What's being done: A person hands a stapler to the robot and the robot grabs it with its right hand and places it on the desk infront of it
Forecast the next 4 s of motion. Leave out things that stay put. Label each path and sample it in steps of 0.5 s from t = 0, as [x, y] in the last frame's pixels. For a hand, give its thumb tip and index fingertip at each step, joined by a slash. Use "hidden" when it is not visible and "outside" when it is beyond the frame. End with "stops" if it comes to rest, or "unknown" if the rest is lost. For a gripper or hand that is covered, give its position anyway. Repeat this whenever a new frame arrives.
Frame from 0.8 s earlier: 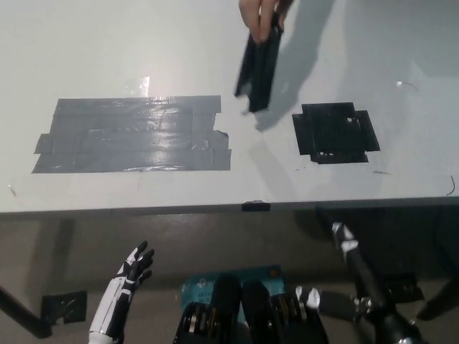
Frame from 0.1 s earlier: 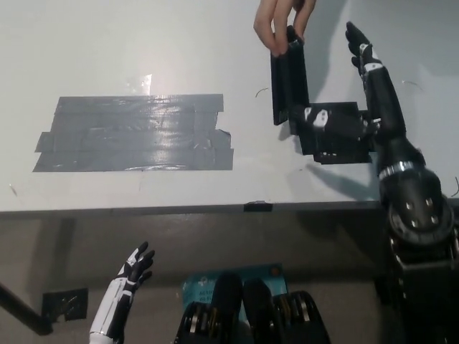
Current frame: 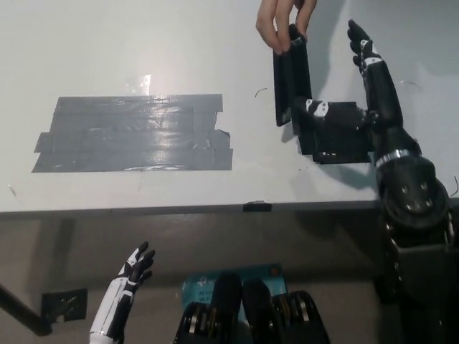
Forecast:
black stapler: [293, 80] [313, 81] [302, 102] [315, 88] [305, 81] [297, 116] [300, 138] [298, 145] [298, 145]
human hand: [303, 38]/[285, 51] [310, 31]/[298, 49] [290, 64]/[274, 79] outside outside outside outside outside outside
left robot hand: [139, 262]/[147, 242] [139, 262]/[146, 242] [138, 260]/[146, 240] [139, 257]/[146, 235] [139, 253]/[146, 231] [139, 251]/[146, 229] [141, 249]/[148, 226] stops
right robot hand: [294, 102]/[351, 21] [274, 97]/[323, 31] [276, 108]/[304, 75] [291, 89]/[319, 58] [282, 80]/[306, 41] [276, 116]/[295, 79] [280, 137]/[298, 102] [273, 145]/[293, 88] [292, 69]/[349, 1]

